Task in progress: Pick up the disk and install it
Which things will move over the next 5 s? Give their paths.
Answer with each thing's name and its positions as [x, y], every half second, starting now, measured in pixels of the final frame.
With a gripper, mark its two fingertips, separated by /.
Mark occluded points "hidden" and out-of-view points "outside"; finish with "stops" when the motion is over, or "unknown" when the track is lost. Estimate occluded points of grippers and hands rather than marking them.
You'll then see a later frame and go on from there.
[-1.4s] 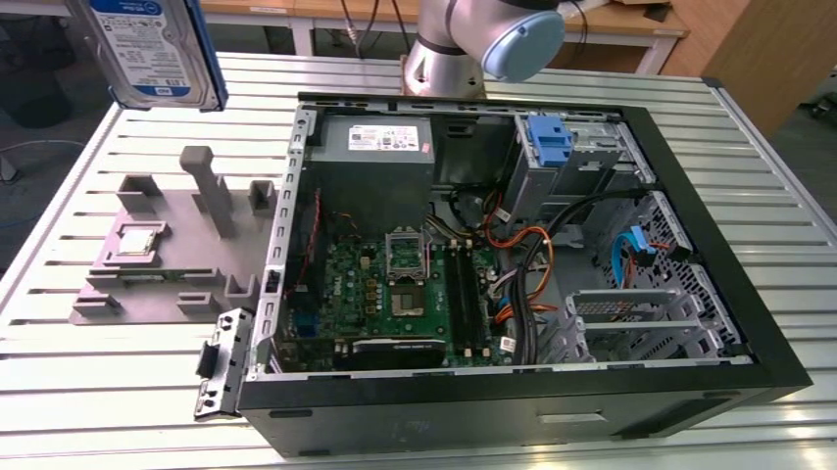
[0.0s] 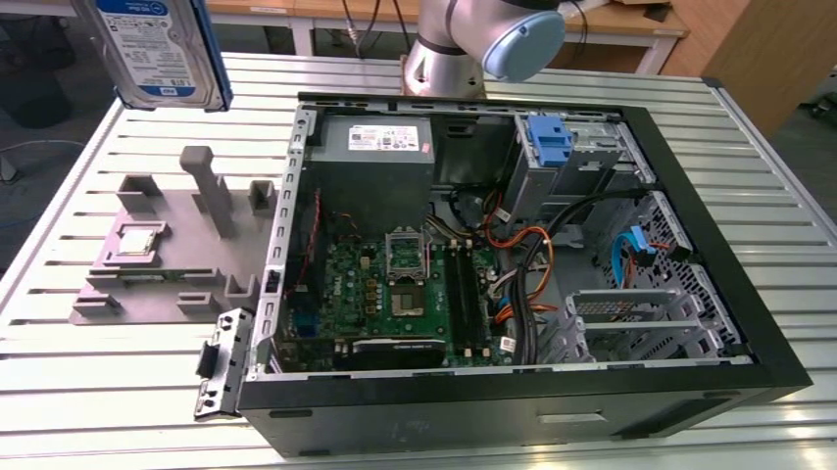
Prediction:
hard disk in blue caddy: [152, 38] [158, 38] [163, 38] [169, 39] [175, 39] [183, 40] [192, 40] [192, 37] [191, 33] [190, 29] [188, 25]

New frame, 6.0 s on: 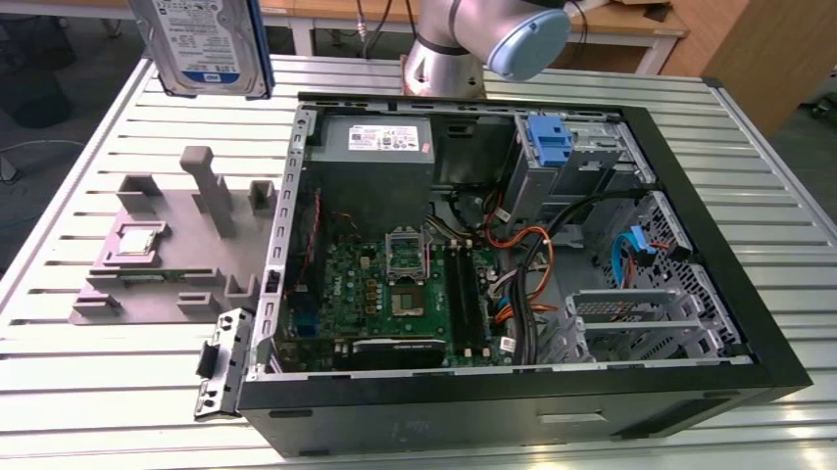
hard disk in blue caddy: [199, 25] [207, 25] [218, 25] [228, 26] [239, 26] [250, 26] [262, 27] [275, 27] [291, 28] [305, 29] [319, 29]

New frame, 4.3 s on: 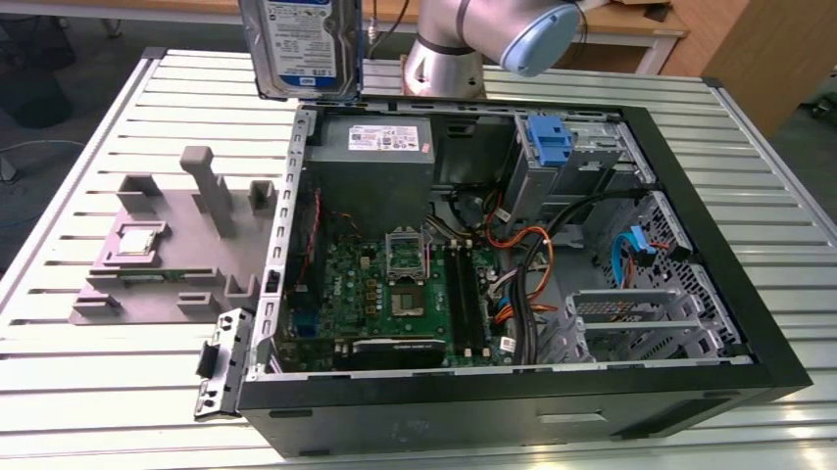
hard disk in blue caddy: [299, 29] [313, 29] [327, 29] [341, 30] [356, 30] [372, 31] [388, 31] [404, 31] [417, 32] [430, 33] [441, 34]

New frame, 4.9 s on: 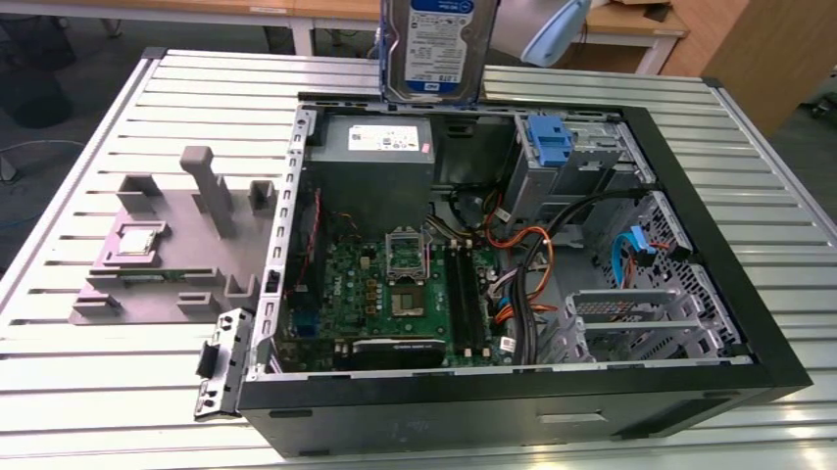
hard disk in blue caddy: [439, 34] [447, 35] [452, 37] [453, 39] [454, 41] [454, 43] [454, 46] [455, 48] [456, 51] stops

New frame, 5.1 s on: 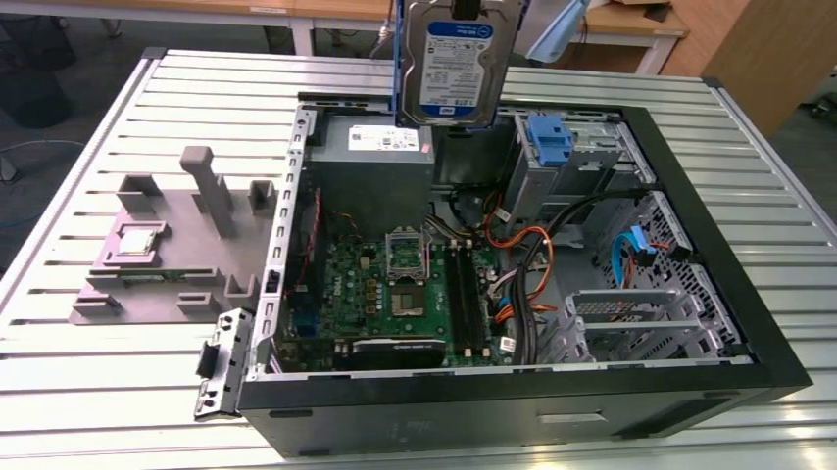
hard disk in blue caddy: [459, 56] [460, 59] [461, 61] [461, 63] [462, 65] [464, 68] [466, 70] [466, 74] [467, 77] [468, 80] [469, 84]
robot gripper: [466, 18]/[464, 10] [466, 21]/[465, 13] [467, 23]/[466, 15] [469, 25]/[467, 17] [470, 27]/[469, 19] [472, 30]/[470, 22] [473, 34]/[471, 26] [474, 37]/[472, 29] [475, 41]/[472, 33] [476, 45]/[473, 37] [476, 48]/[474, 40]

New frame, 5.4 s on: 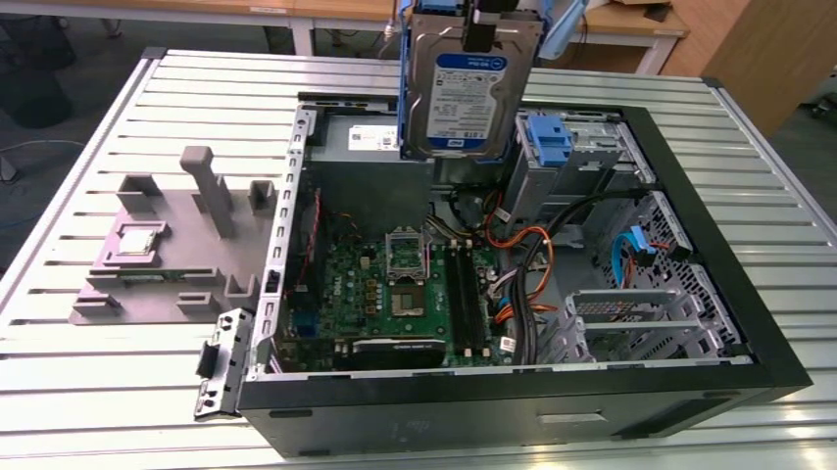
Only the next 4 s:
hard disk in blue caddy: [469, 86] [470, 91] [471, 95] [472, 101] [473, 104] [475, 108] [476, 112] [477, 115] [479, 120]
robot gripper: [477, 51]/[475, 43] [478, 56]/[476, 48] [480, 61]/[477, 52] [481, 67]/[479, 57] [483, 70]/[481, 61] [485, 74]/[483, 65] [487, 79]/[484, 70] [488, 84]/[485, 74] [490, 88]/[487, 79]

